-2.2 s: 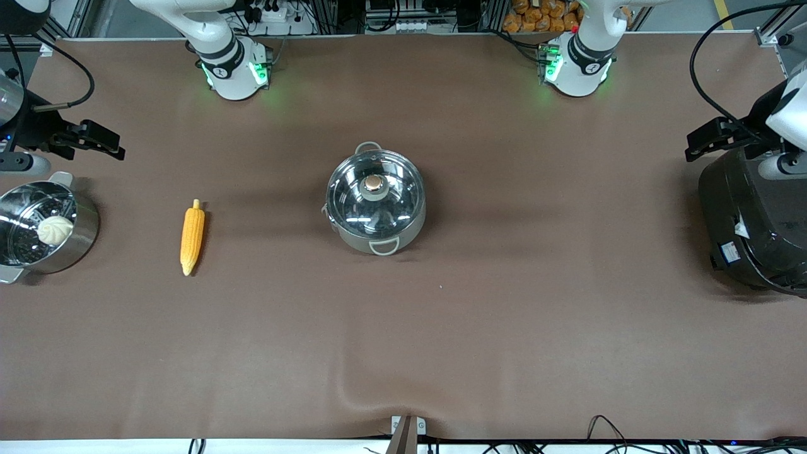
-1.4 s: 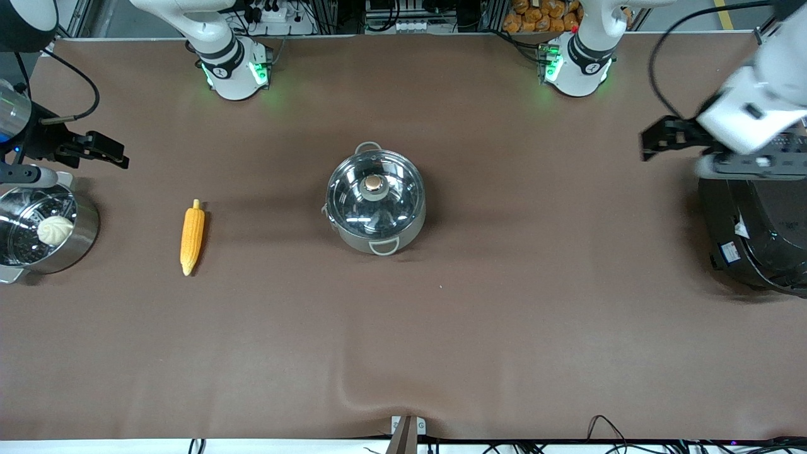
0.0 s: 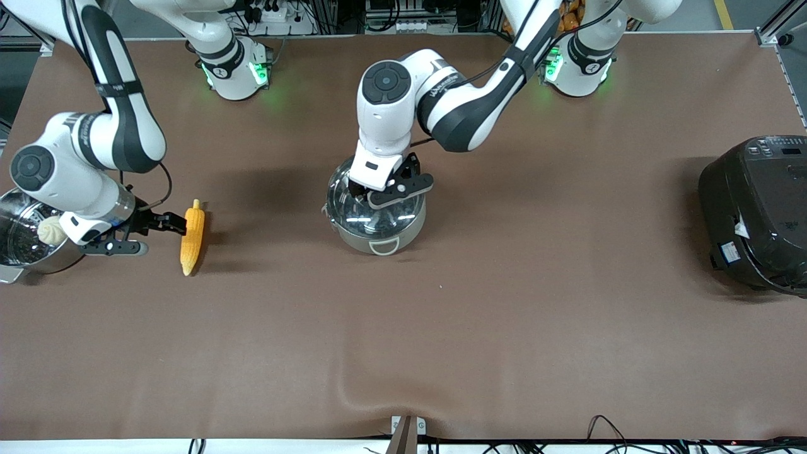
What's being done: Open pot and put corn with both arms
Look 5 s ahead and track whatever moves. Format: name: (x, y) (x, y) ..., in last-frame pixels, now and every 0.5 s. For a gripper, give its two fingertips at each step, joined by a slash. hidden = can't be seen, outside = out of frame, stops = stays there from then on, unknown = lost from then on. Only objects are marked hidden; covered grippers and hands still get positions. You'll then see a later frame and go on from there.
yellow corn cob: (192, 238) (192, 238) (192, 238) (192, 238) (190, 239) (187, 240) (191, 238) (251, 218) (320, 197) (354, 191) (372, 193)
glass pot lid with knob: (375, 192) (375, 192) (375, 192) (375, 192) (388, 192) (404, 193) (491, 203) (588, 223) (604, 226) (595, 223) (594, 221)
robot's left gripper: (364, 197)/(400, 184) (360, 202)/(394, 189) (359, 196)/(388, 185) (362, 190)/(387, 181) (364, 189)/(382, 182) (375, 187)/(394, 179) (473, 190)/(496, 183) (598, 226)/(621, 222) (603, 229)/(621, 225) (586, 218)/(603, 215) (590, 219)/(611, 215)
robot's right gripper: (147, 232)/(182, 232) (164, 237)/(197, 236) (167, 238)/(199, 236) (171, 236)/(203, 233) (184, 236)/(201, 234) (187, 237)/(199, 236) (177, 234)/(191, 233) (251, 211)/(265, 213) (317, 186)/(331, 189) (358, 175)/(372, 177) (375, 174)/(388, 176)

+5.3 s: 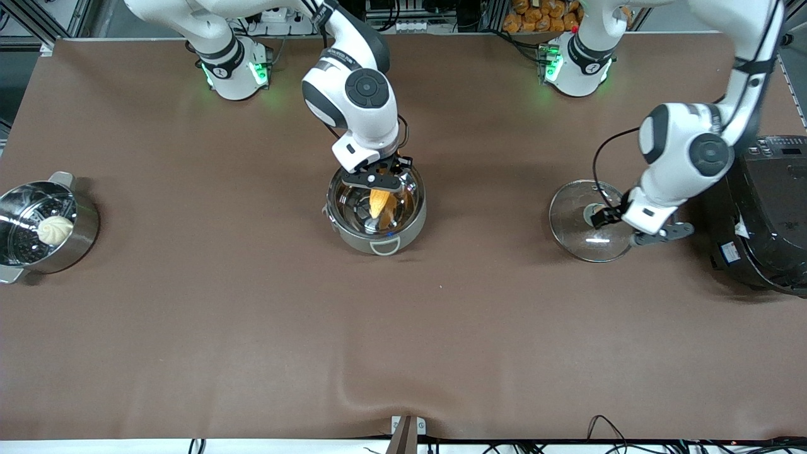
robot's left gripper: (598, 228)/(631, 220) (666, 232)/(708, 221) (696, 204)/(745, 192) (702, 184)/(755, 177) (702, 166)/(754, 160) (695, 165)/(747, 160) (704, 160)/(757, 157) stops
robot's right gripper: (378, 175)/(390, 177) (373, 182)/(395, 185) (360, 191)/(395, 197) (294, 206)/(334, 214) (143, 193)/(191, 197) (43, 196)/(95, 196) (43, 188)/(93, 188) (53, 193)/(101, 193) (74, 179)/(119, 179) (77, 176)/(121, 176) (80, 173)/(124, 173)

